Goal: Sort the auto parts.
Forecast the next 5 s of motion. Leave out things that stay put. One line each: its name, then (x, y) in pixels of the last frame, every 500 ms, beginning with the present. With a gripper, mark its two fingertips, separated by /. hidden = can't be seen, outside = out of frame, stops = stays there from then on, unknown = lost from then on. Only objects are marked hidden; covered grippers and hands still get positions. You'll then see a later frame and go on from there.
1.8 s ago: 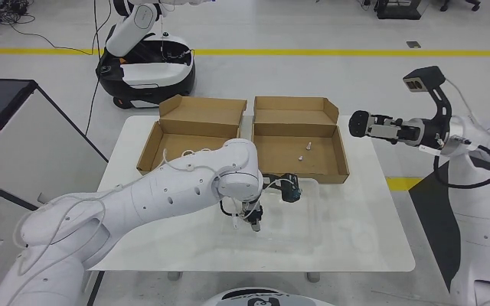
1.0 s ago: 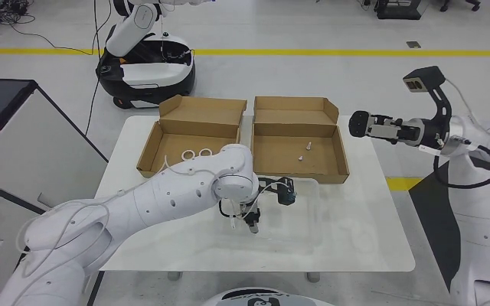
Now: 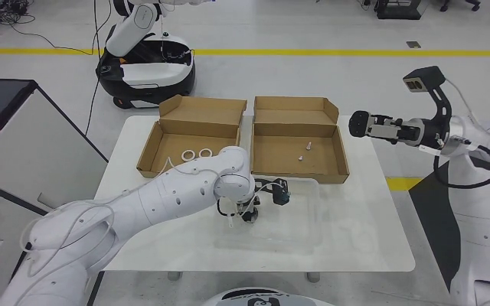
round metal flange with holes: (250, 213) (250, 213) (250, 213) (251, 211) (253, 207) (253, 205) (262, 195) (257, 193) (248, 193) (233, 185) (212, 171)
robot's left gripper: (251, 203)/(251, 226) (250, 205)/(251, 222) (250, 204)/(250, 221) (249, 208)/(249, 215) (253, 203)/(253, 211) (252, 200)/(253, 208) (260, 192)/(261, 201) (243, 177)/(245, 184) (247, 186)/(246, 194) (234, 178)/(228, 188) (213, 169)/(201, 180)

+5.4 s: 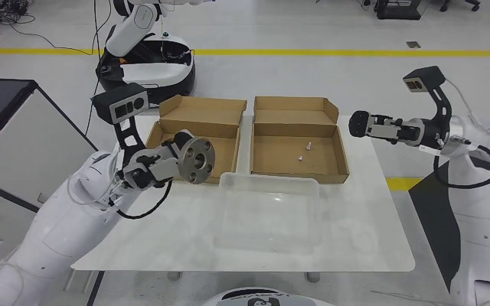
round metal flange with holes: (196, 160) (154, 142) (124, 129) (158, 144) (131, 146) (130, 148) (143, 148) (148, 148) (146, 148) (165, 146) (191, 130)
robot's left gripper: (201, 151)/(188, 161) (162, 134)/(141, 142) (135, 119)/(111, 127) (183, 142)/(167, 150) (137, 136)/(115, 145) (157, 143)/(137, 152) (171, 145)/(154, 153) (155, 141)/(136, 149) (155, 141)/(136, 149) (166, 136)/(148, 144) (192, 126)/(186, 132)

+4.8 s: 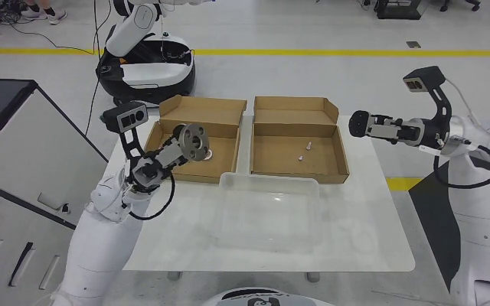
round metal flange with holes: (194, 142) (190, 118) (195, 124) (193, 126) (183, 136) (176, 147) (171, 152) (170, 153) stops
robot's left gripper: (197, 137)/(187, 143) (188, 106)/(186, 111) (196, 125)/(198, 129) (193, 118)/(197, 122) (180, 135)/(184, 137) (175, 143)/(180, 146) (170, 150)/(175, 153) (166, 150)/(170, 153) (164, 152)/(171, 156) (160, 132)/(187, 152) (188, 134)/(208, 163)

